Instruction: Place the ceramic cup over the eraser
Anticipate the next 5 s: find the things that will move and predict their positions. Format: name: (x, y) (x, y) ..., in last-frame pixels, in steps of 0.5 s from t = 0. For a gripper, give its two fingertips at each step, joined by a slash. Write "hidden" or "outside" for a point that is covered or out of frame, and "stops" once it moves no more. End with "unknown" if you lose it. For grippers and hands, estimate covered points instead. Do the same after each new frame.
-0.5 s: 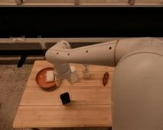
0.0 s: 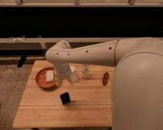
robot's right gripper: (57, 86)/(73, 84) (57, 86)/(73, 84) (57, 86)/(73, 84) (57, 86)/(73, 84) (57, 82)/(72, 80) (61, 73)/(75, 70) (62, 70)/(76, 68) (66, 69)/(78, 67) (66, 71)/(79, 69) (67, 74)/(76, 73) (72, 74)/(73, 74)

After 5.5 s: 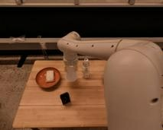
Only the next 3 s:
white ceramic cup: (71, 74) (65, 76) (62, 85) (63, 93) (65, 97) stops
robot's right gripper: (70, 71)/(72, 71) (64, 72)/(65, 71) (60, 81)/(62, 80) (62, 88)/(64, 88) (57, 95)/(69, 92) (54, 97)/(73, 92) (57, 91)/(76, 88)

